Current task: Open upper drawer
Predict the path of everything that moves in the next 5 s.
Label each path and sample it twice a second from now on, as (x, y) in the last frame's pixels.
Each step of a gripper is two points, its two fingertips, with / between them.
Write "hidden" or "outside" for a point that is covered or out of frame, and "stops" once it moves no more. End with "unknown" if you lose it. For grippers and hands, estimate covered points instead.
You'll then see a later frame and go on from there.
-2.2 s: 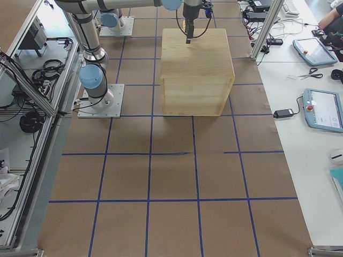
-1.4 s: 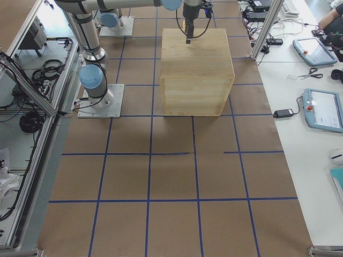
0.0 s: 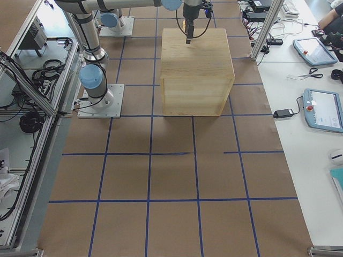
robot's left gripper: outside outside outside outside/(193, 1) (194, 4)/(196, 9) (194, 16)/(196, 21) (194, 26)/(196, 30) (194, 30)/(196, 34) (193, 31)/(196, 35) (193, 33)/(195, 37) (193, 35)/(195, 39)

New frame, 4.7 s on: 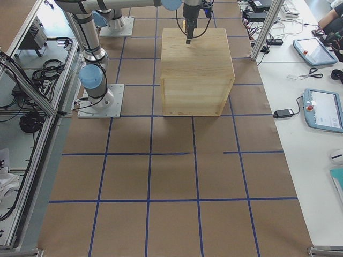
robot's left gripper: (193, 34)/(195, 38) (193, 36)/(195, 40) (194, 36)/(196, 40) (195, 36)/(197, 41) (195, 34)/(197, 39) (197, 32)/(199, 38) (196, 30)/(199, 36) (197, 28)/(199, 34) (197, 27)/(200, 33) stops

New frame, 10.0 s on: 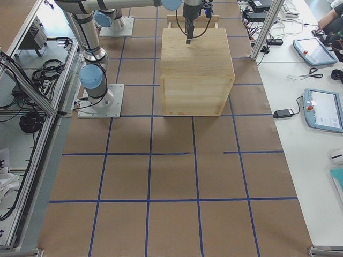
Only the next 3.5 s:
robot's left gripper: (196, 18)/(198, 25) (197, 17)/(199, 23) (196, 15)/(197, 22) (194, 13)/(196, 19) (193, 5)/(195, 11) outside outside outside

